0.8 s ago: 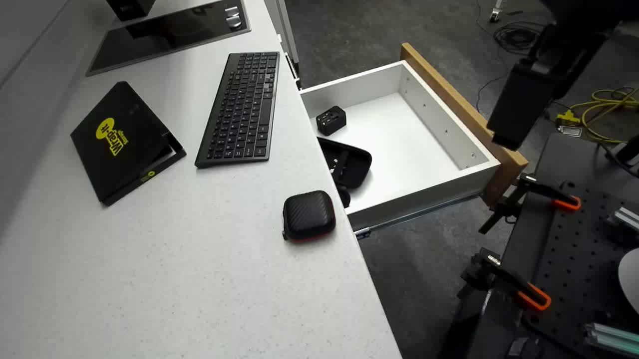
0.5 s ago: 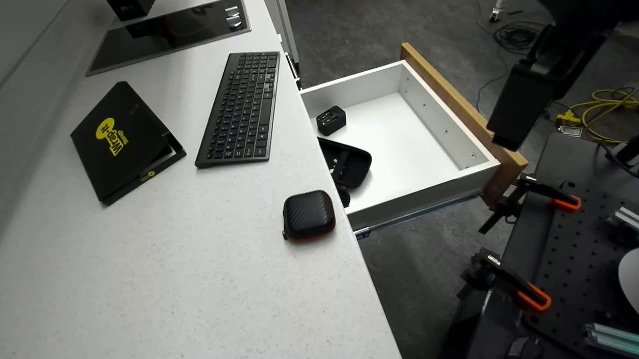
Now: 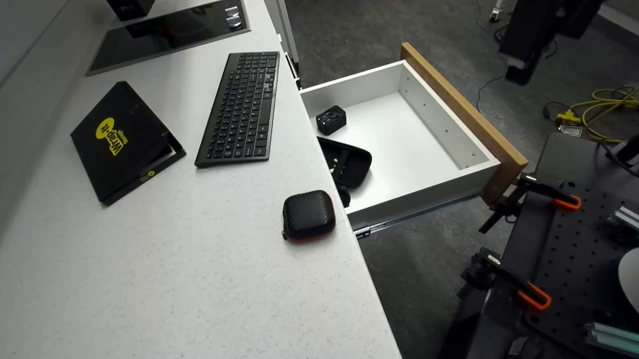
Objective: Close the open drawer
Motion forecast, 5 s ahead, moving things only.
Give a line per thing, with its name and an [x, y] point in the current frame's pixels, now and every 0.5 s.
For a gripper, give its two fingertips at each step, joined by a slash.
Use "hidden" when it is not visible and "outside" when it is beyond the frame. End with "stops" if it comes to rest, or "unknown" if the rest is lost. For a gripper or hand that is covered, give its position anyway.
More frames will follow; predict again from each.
white drawer with wooden front: [401, 146] [401, 146] [401, 146] [401, 146] [401, 146] [399, 146] [388, 150] [347, 163] [324, 170] [314, 174] [303, 177]
open black zip case: [340, 163] [340, 163] [340, 163] [340, 163] [340, 163] [338, 163] [328, 167] hidden hidden hidden hidden
robot gripper: [516, 81]/[576, 35] [536, 53]/[593, 29] [535, 62]/[590, 43] [523, 66]/[575, 53] [492, 64]/[539, 61] [461, 83]/[503, 83] [432, 94]/[472, 98] [398, 109]/[436, 108] [382, 116]/[420, 112] [371, 120]/[409, 116] [357, 126]/[394, 123]

